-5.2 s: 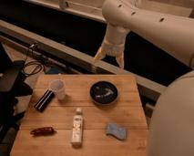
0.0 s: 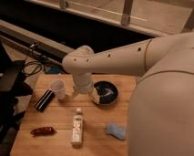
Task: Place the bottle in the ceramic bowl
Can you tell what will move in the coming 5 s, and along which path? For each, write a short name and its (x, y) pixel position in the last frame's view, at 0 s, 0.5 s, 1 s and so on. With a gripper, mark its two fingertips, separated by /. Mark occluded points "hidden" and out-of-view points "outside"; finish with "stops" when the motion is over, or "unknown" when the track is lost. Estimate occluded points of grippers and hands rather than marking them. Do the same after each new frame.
robot's right gripper: (76, 100)/(99, 103) (74, 104)/(97, 106) (73, 108)/(95, 109) (71, 112)/(93, 113) (72, 115)/(94, 116) (74, 115)/(96, 117) (73, 118)/(94, 121) (71, 121)/(92, 124) (72, 122)/(93, 126) (72, 127)/(92, 133) (74, 133)/(88, 137)

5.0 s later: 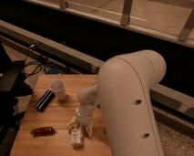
white plastic bottle: (77, 128) (79, 123) (81, 118) (83, 114) (85, 109) (87, 104) (89, 99) (91, 94) (93, 89) (95, 84) (97, 79)
robot's right gripper: (74, 133)/(88, 137) (78, 134)/(84, 135) (80, 132)/(83, 133) (80, 129)/(81, 130) (78, 123)/(80, 124) (83, 111)/(85, 111) (88, 101)/(89, 102) (90, 95)/(92, 95) (96, 85)/(98, 85) (100, 83)/(101, 84) (97, 81)/(98, 82)

